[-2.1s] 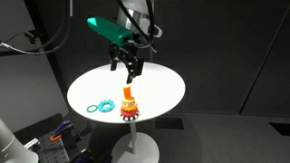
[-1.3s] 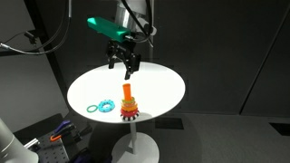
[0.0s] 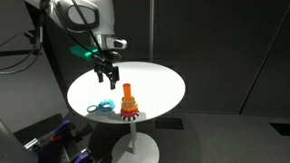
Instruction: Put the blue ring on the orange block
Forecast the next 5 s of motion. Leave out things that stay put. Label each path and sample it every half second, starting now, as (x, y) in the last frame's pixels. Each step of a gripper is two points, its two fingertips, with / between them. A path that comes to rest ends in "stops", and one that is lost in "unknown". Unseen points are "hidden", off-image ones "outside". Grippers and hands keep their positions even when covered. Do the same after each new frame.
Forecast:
blue ring: (106, 106) (106, 106) (106, 106) (106, 106) (106, 106) (106, 107) (106, 107) (106, 107) (107, 104) (110, 100) (112, 95)
gripper: (113, 89)/(102, 83) (111, 92)/(100, 85) (105, 100)/(94, 93) (105, 106)/(96, 99) (107, 111)/(99, 104) (110, 113)/(102, 107) (115, 112)/(106, 106) (115, 112)/(106, 106) (114, 111)/(110, 108) (117, 105)/(114, 103) (119, 99)/(116, 97)

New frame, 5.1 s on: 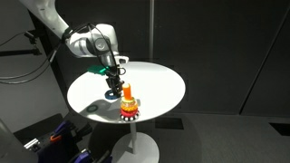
blue ring: (113, 95) (117, 85) (122, 78) (126, 77) (126, 79) (125, 82) (124, 84) (124, 86) (123, 89) (122, 92) (126, 97)
gripper: (120, 97)/(116, 96) (124, 88)/(121, 87) (130, 79)/(126, 78) (133, 79)/(129, 78) (134, 82)/(130, 81) (133, 85)/(129, 84) (132, 87)/(128, 86) (131, 90)/(127, 89) (130, 93)/(126, 91) (131, 94)/(121, 89) (129, 94)/(118, 89)

